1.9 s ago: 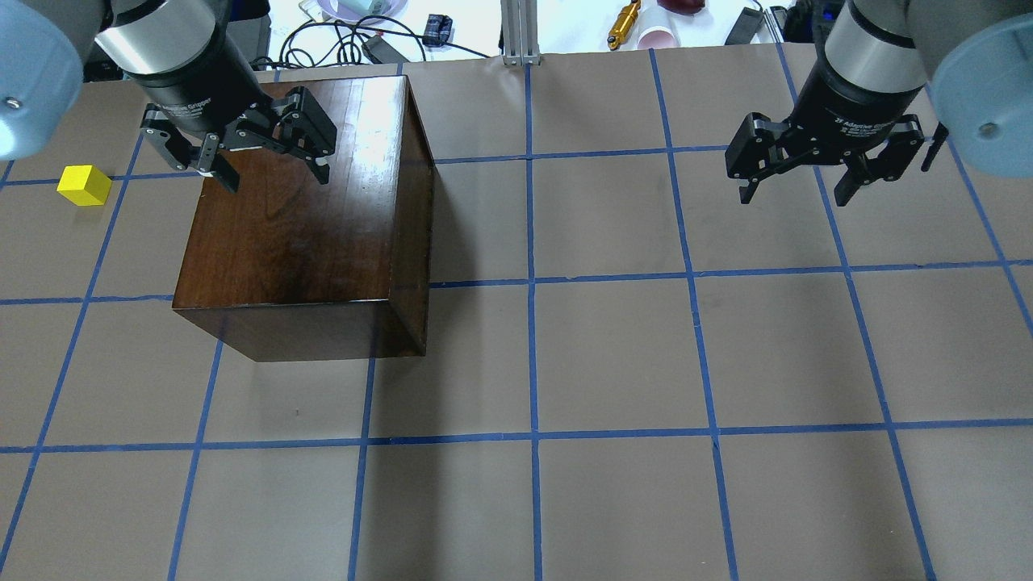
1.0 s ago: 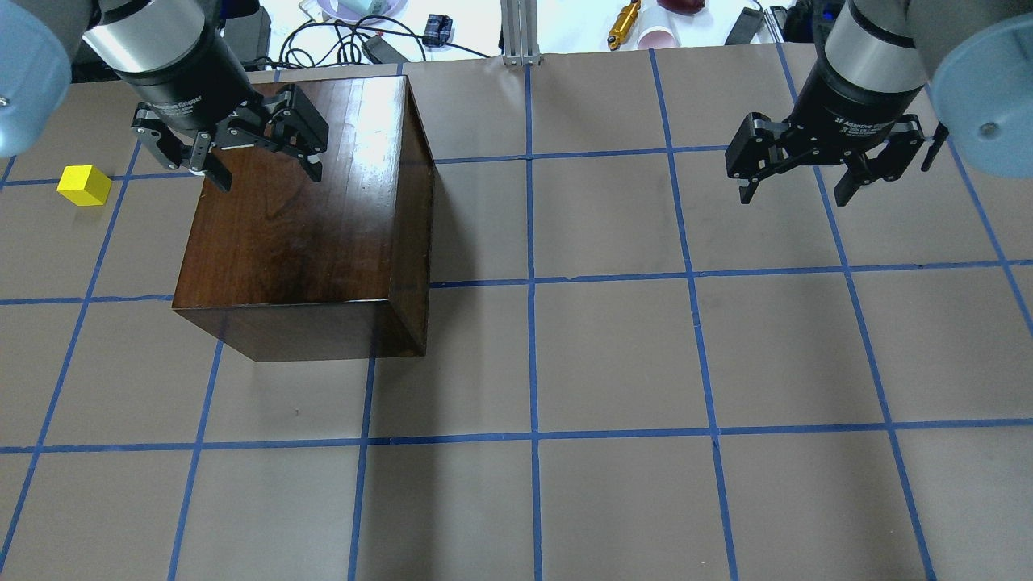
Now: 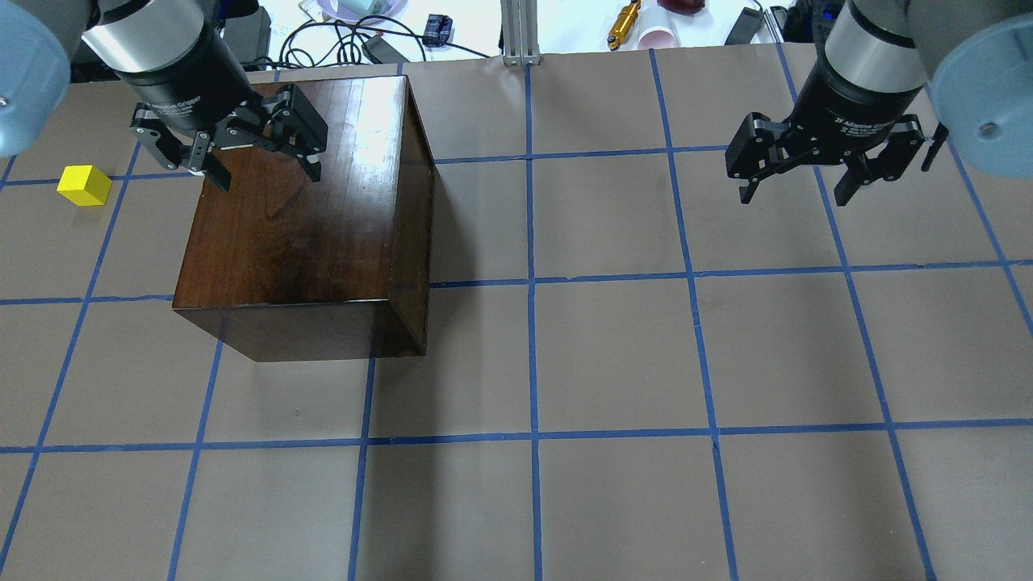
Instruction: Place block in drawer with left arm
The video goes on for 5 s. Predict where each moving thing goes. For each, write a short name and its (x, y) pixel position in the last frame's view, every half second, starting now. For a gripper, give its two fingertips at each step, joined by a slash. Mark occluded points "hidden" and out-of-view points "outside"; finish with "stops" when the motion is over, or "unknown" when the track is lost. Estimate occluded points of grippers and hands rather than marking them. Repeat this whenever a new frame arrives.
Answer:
robot's left gripper: (232, 184)/(316, 174) (228, 183)/(313, 173) (183, 182)/(265, 175) (101, 187)/(174, 184) (61, 193)/(125, 190) (92, 202)/(144, 193) (123, 216)/(166, 202) (157, 227)/(194, 209) (170, 232)/(206, 213) (182, 233)/(216, 215) (187, 234)/(221, 218)

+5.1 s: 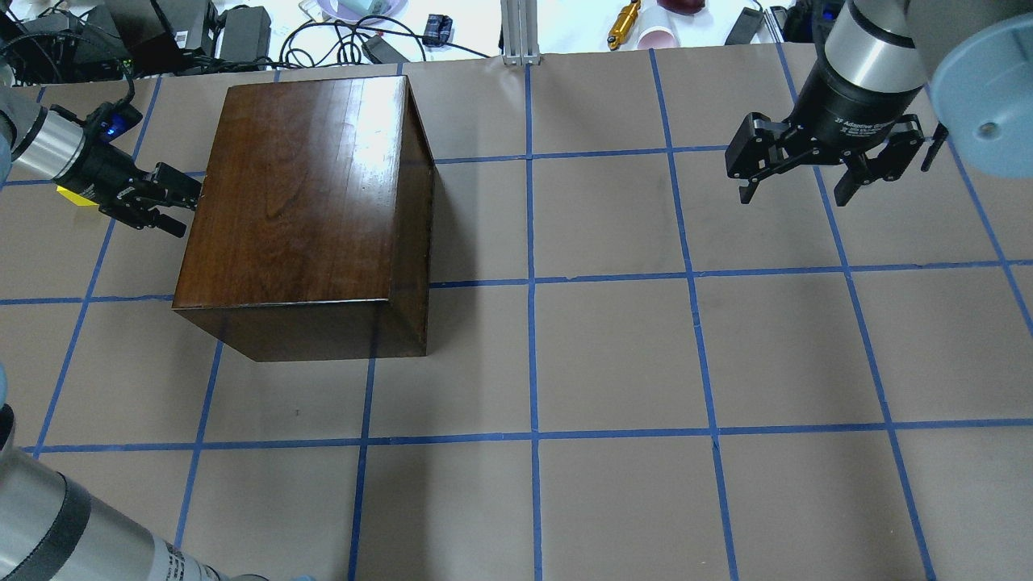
wooden drawer with metal handle: (297, 215) (290, 215) (278, 215) (265, 216) (255, 216) (242, 218) (229, 218) (216, 219) (206, 220) stops
robot's left gripper: (188, 234)/(221, 218) (184, 232)/(213, 220) (169, 230)/(198, 220) (154, 230)/(183, 222) (142, 234)/(171, 226) (127, 234)/(157, 226) (108, 240)/(139, 232) (92, 243)/(124, 235) (77, 247)/(110, 239) (58, 230)/(93, 222) (44, 210)/(80, 203)

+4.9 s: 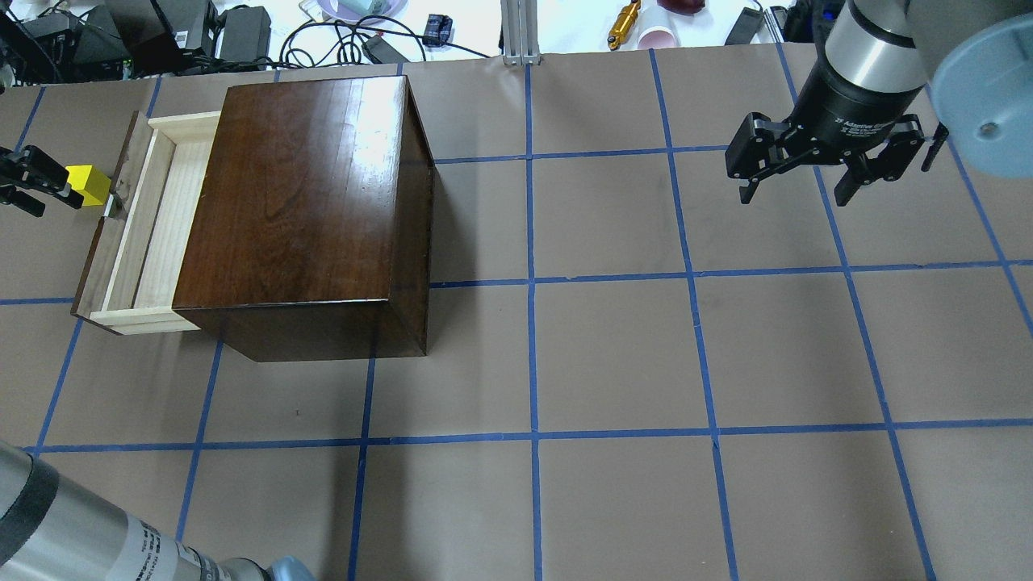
yellow block: (84, 186) (84, 186) (84, 186) (84, 186) (84, 186) (84, 186) (84, 186) (83, 185) (71, 181) (51, 170) (53, 153)
robot's left gripper: (46, 213)/(81, 205) (33, 191)/(70, 185) (30, 175)/(69, 170) (44, 174)/(83, 170) (53, 174)/(95, 171) (63, 181)/(102, 179) (66, 187)/(104, 186) (73, 189)/(101, 189) (60, 184)/(87, 183) (36, 174)/(66, 173) (35, 153)/(69, 154)

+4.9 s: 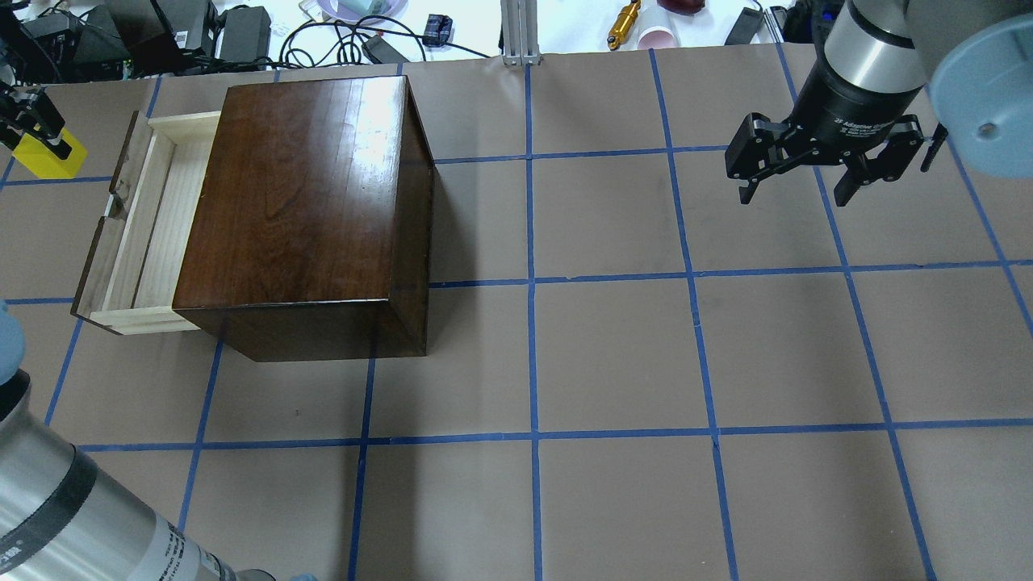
yellow block: (50, 153) (75, 153) (123, 173) (162, 191) (174, 198) stops
robot's left gripper: (33, 156)/(66, 156) (54, 153)/(91, 151) (106, 177)/(144, 172) (150, 195)/(185, 191) (166, 202)/(200, 198) (139, 192)/(198, 185) (91, 170)/(161, 162) (85, 151)/(167, 144) (153, 156)/(238, 149) (197, 162)/(282, 153) (204, 162)/(289, 153)

